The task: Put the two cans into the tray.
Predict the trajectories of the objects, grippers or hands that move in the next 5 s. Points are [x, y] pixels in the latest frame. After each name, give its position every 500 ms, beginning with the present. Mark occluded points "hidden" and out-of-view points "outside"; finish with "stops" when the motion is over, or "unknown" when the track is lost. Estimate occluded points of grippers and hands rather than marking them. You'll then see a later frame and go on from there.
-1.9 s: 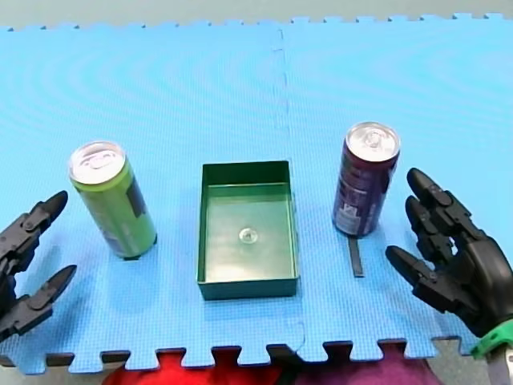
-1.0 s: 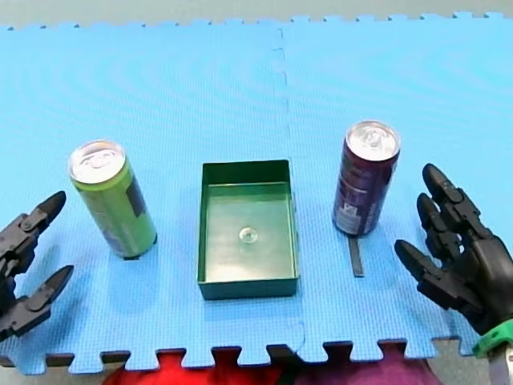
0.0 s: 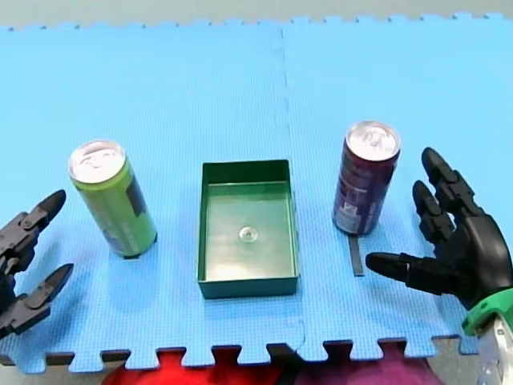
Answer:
robot's right hand: [392, 216] [389, 203] [384, 185] [379, 177] [370, 177] [360, 178] [358, 176] [356, 174] stops

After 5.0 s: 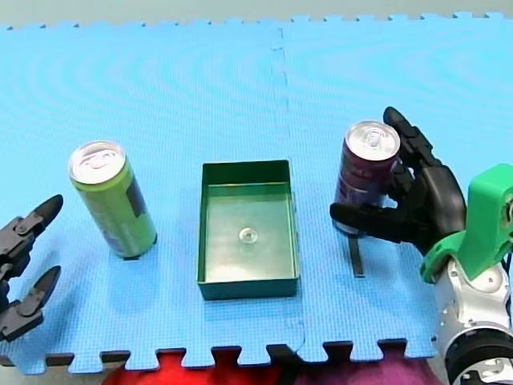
purple can: [365, 177] [365, 177] [365, 177] [365, 177] [359, 178] [364, 179] [368, 179] [367, 159] [368, 124] [366, 113] [354, 90]
robot's left hand: [37, 233] [34, 232] [34, 230] [32, 229] [31, 228] [31, 229] [31, 229] [32, 229] [42, 229] [53, 227] [62, 228]
robot's right hand: [356, 171] [356, 166] [356, 160] [355, 160] [351, 161] [334, 178] [336, 175] [335, 155] [335, 121] [337, 114] [320, 81]

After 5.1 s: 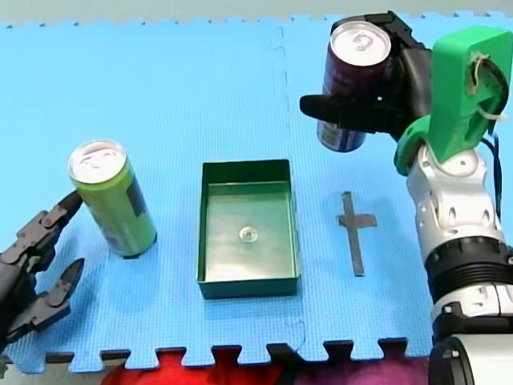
purple can: [352, 85] [327, 98] [298, 118] [273, 133] [265, 133] [259, 135] [254, 136] [254, 144] [261, 150] [268, 156] [272, 159]
robot's left hand: [63, 228] [63, 233] [53, 234] [40, 232] [34, 231] [28, 233] [23, 234] [15, 237] [5, 239] stops
robot's right hand: [317, 83] [296, 92] [261, 117] [238, 131] [231, 130] [223, 133] [220, 135] [221, 145] [228, 151] [235, 153] [239, 156]

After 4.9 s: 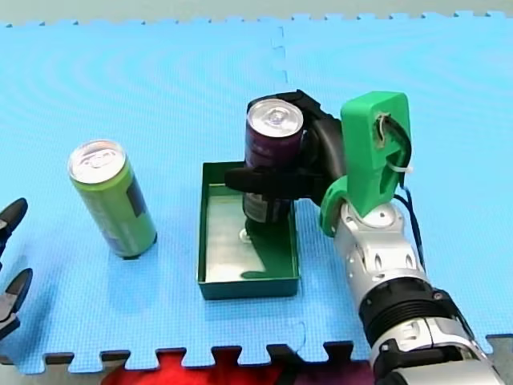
purple can: [272, 160] [271, 157] [270, 159] [271, 162] [272, 167] [273, 170] [274, 171] [268, 167] stops
robot's right hand: [239, 157] [240, 155] [241, 158] [240, 162] [242, 167] [245, 171] [247, 171] [248, 170] [264, 150] [265, 150] [270, 150]

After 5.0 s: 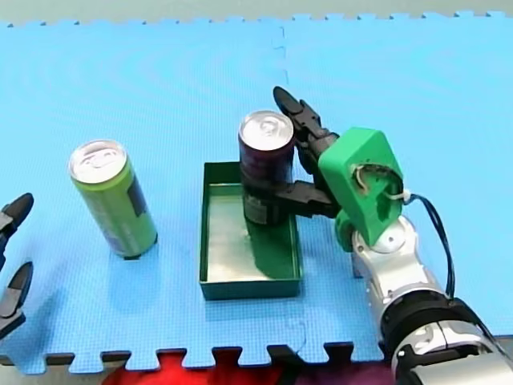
robot's left hand: [5, 233] [4, 233] [4, 234] [2, 236] outside outside [21, 218] [43, 211] [51, 217] [60, 220] [64, 213]
robot's right hand: [268, 150] [273, 168] [282, 167] [307, 165] [338, 173] [369, 185] [373, 194] [378, 208] [380, 213] [382, 216] [382, 218]

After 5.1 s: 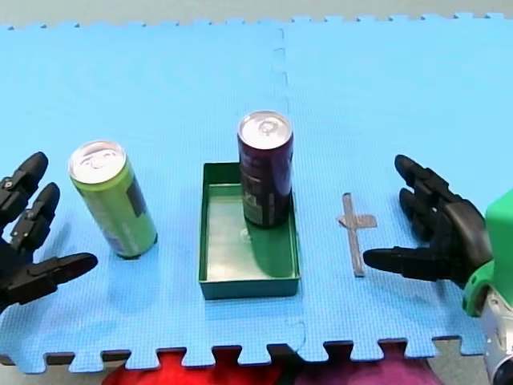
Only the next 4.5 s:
robot's left hand: [64, 211] [66, 203] [83, 190] [89, 184] [94, 180] [102, 182] [108, 182] [111, 180] [116, 174] [108, 170]

